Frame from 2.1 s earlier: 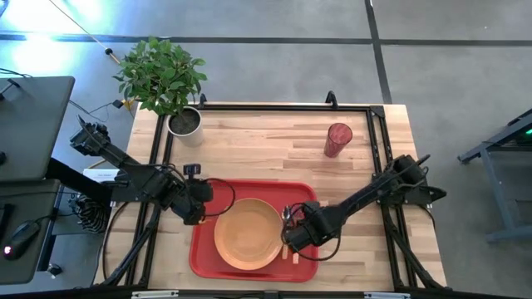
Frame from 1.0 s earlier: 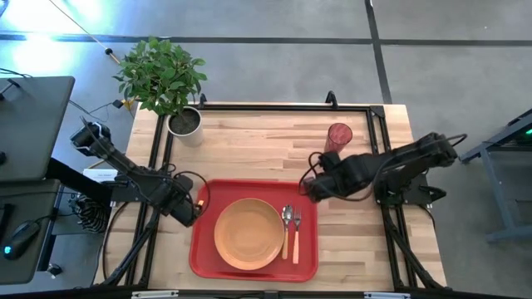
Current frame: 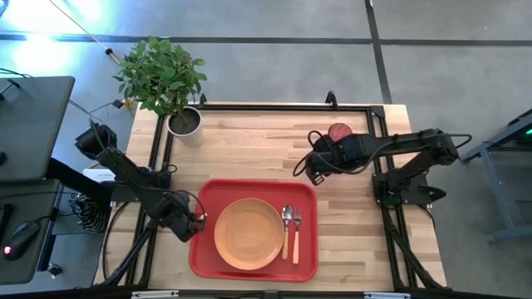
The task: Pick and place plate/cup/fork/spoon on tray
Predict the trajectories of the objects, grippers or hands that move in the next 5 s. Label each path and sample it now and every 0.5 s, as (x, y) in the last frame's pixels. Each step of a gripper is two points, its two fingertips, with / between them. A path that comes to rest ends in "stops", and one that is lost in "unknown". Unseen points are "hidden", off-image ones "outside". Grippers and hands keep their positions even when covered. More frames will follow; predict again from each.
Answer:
red tray: (254, 230) (260, 231) (266, 231) (272, 231) (276, 230) stops
orange plate: (249, 233) (255, 234) (260, 235) (266, 235) (270, 234) stops
spoon with wooden handle: (286, 231) (291, 231) (297, 231) (303, 231) (308, 230) stops
fork with wooden handle: (297, 235) (302, 235) (308, 235) (313, 235) (318, 234) stops
robot's left gripper: (183, 224)/(188, 224) (191, 236)/(197, 236) (198, 238)/(204, 237) (206, 235)/(211, 234) (203, 232)/(208, 233) (198, 224)/(203, 226) (208, 190)/(213, 192) (210, 174)/(213, 178) stops
robot's right gripper: (324, 163)/(328, 160) (329, 158)/(333, 155) (333, 154)/(337, 151) (334, 154)/(337, 151) (333, 154)/(337, 151) (333, 154)/(337, 151) (329, 153)/(335, 149) (333, 134)/(341, 130) (325, 138)/(332, 134) (325, 143)/(331, 139) (330, 138)/(330, 138)

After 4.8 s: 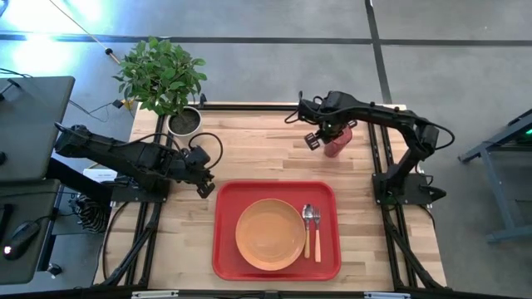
translucent red cup: (338, 140) (331, 136) (294, 123) (267, 128) (253, 151) (240, 177) (236, 191) (237, 193) (237, 194) stops
robot's left gripper: (210, 172)/(213, 176) (210, 173)/(212, 177) (207, 168)/(210, 172) (205, 166)/(209, 170) (205, 162)/(208, 166) (204, 155)/(208, 158) stops
robot's right gripper: (328, 140)/(330, 139) (325, 141)/(325, 141) (295, 128)/(295, 128) (273, 126)/(273, 126) (259, 166)/(259, 166) (250, 189)/(250, 189) (252, 196)/(252, 196) (255, 202)/(255, 202) (256, 201)/(256, 201) (255, 201)/(254, 200) (249, 201)/(247, 200)

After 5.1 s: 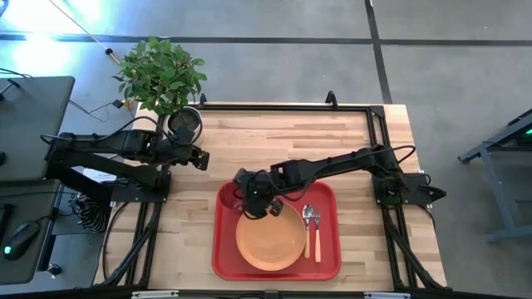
robot's left gripper: (204, 152)/(208, 154) (204, 152)/(208, 154) (205, 156)/(209, 159) (202, 166)/(205, 171) (200, 174)/(200, 179) (201, 181)/(200, 186) (206, 187)/(204, 192) stops
robot's right gripper: (247, 200)/(245, 198) (247, 196)/(245, 194) (247, 182)/(246, 179) (247, 178)/(248, 175) (245, 180)/(246, 177) (272, 152)/(272, 148) (303, 147)/(303, 143) (327, 159)/(327, 156) (335, 169)/(335, 166) (334, 175)/(334, 172) (334, 175)/(334, 173)

